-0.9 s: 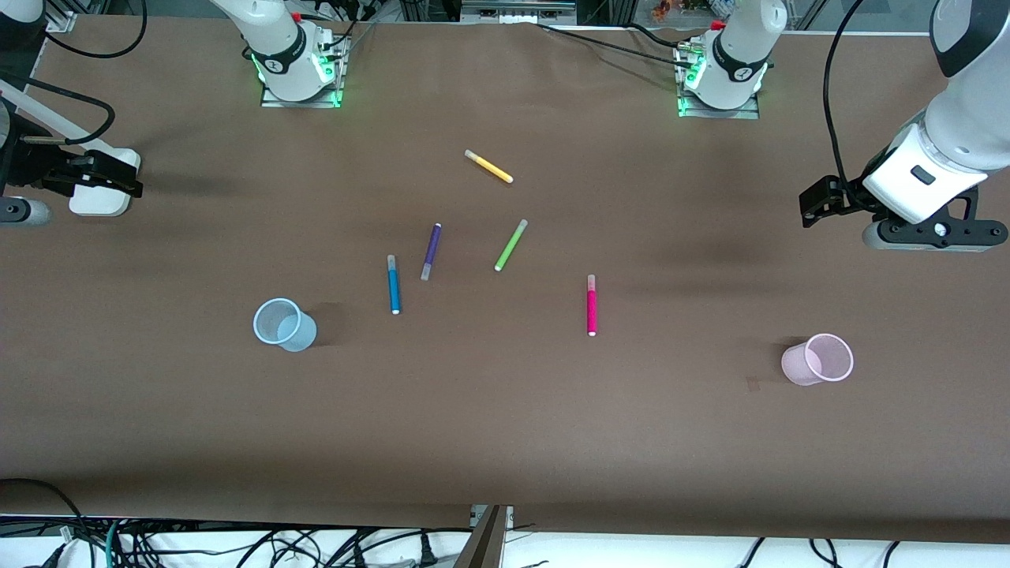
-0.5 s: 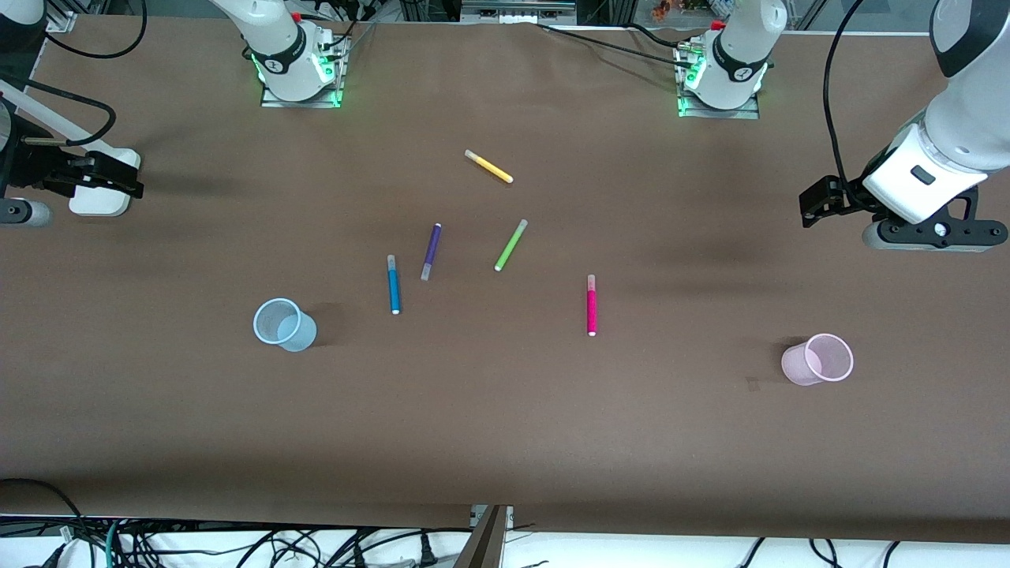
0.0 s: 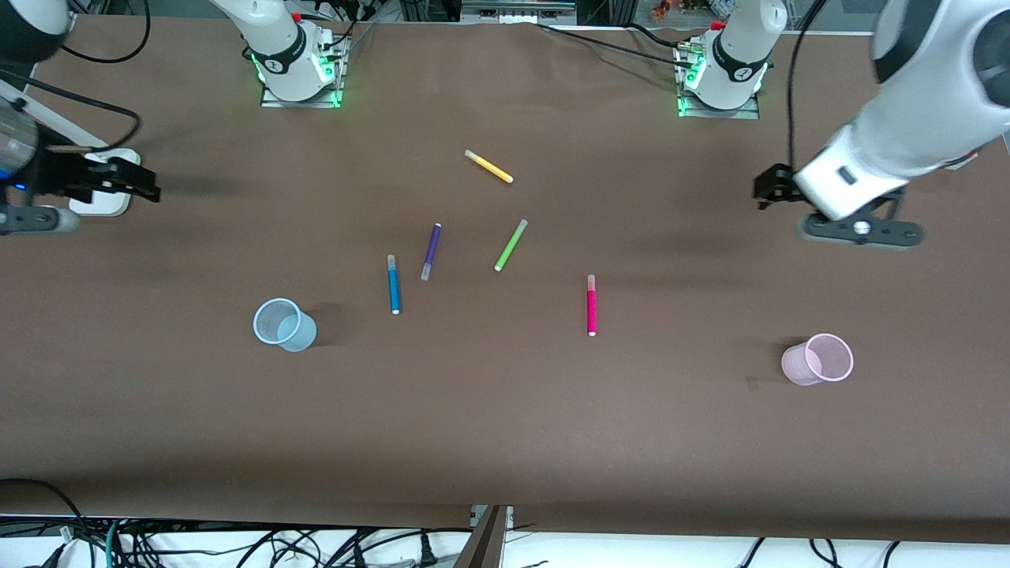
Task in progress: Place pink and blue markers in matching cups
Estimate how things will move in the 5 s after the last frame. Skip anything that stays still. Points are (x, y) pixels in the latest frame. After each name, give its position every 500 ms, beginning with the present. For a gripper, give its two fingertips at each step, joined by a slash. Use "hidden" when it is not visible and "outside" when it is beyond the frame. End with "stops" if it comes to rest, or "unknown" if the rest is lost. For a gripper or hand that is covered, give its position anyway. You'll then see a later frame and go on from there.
blue marker: (393, 284) (393, 284) (393, 284) (393, 284) (393, 284) (393, 284) (396, 290) (326, 301) hidden hidden hidden
pink marker: (592, 305) (592, 305) (592, 305) (592, 305) (592, 305) (593, 306) (637, 315) (731, 335) (820, 348) (826, 356) (825, 363)
robot's left gripper: (760, 204)/(822, 211) (651, 222)/(703, 230) (577, 249)/(619, 258) (578, 274)/(617, 285) (585, 284)/(607, 290) (592, 288)/(600, 290) (639, 292)/(647, 296) (734, 303)/(742, 308) (858, 307)/(867, 315) (867, 326)/(873, 333) (857, 320)/(879, 349)
robot's right gripper: (99, 199)/(160, 198) (208, 237)/(263, 227) (298, 276)/(344, 262) (348, 285)/(390, 273) (362, 277)/(402, 270) (382, 271)/(400, 268) (390, 274)/(397, 273) (318, 280)/(326, 277) (215, 302)/(222, 295) (195, 318)/(199, 310) (220, 326)/(222, 317)

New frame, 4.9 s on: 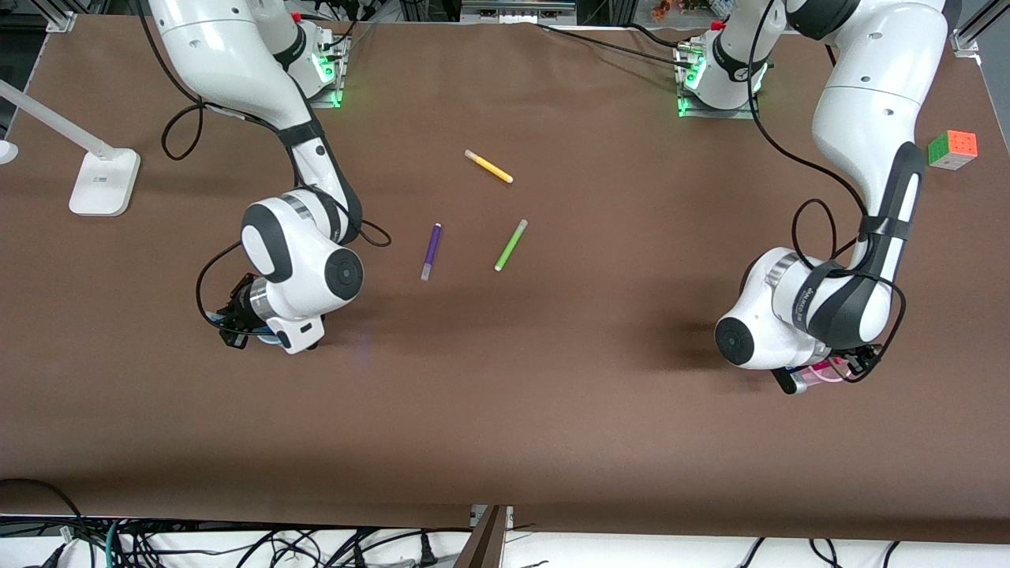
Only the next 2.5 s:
robot's left gripper: (860, 322)/(878, 345) (843, 311)/(879, 351) (854, 276)/(908, 312) (843, 251)/(911, 276) (841, 229)/(907, 234) (830, 217)/(892, 220)
robot's right gripper: (218, 325)/(220, 317) (229, 330)/(232, 316) (227, 352)/(251, 308) (181, 326)/(234, 297) (185, 277)/(243, 269) (105, 215)/(165, 214)

